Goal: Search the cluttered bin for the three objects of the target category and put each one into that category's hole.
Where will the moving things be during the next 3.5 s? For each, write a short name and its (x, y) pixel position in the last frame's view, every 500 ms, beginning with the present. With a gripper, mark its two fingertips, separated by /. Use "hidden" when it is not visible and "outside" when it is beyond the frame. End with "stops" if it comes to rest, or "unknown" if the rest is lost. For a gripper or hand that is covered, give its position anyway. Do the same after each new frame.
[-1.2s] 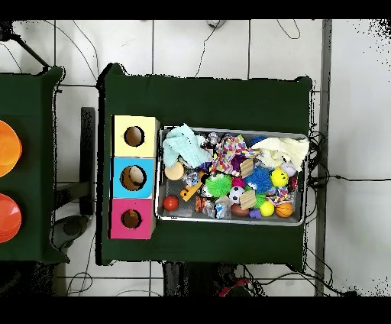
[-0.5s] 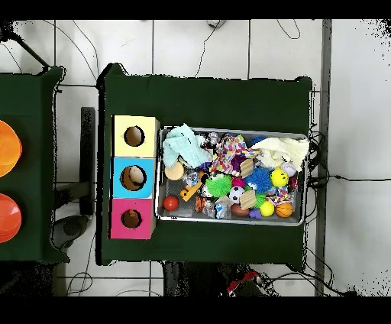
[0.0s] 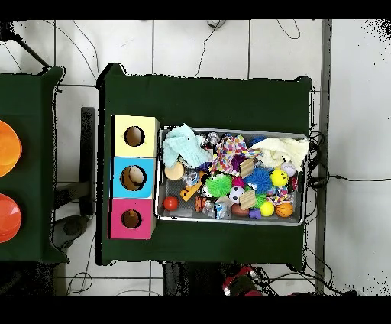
gripper: (223, 267)/(233, 259) (214, 265)/(224, 257) (209, 268)/(220, 260) (204, 271)/(214, 263) (200, 269)/(211, 261) (215, 274)/(226, 267) (244, 269)/(256, 263) (261, 280)/(272, 274)

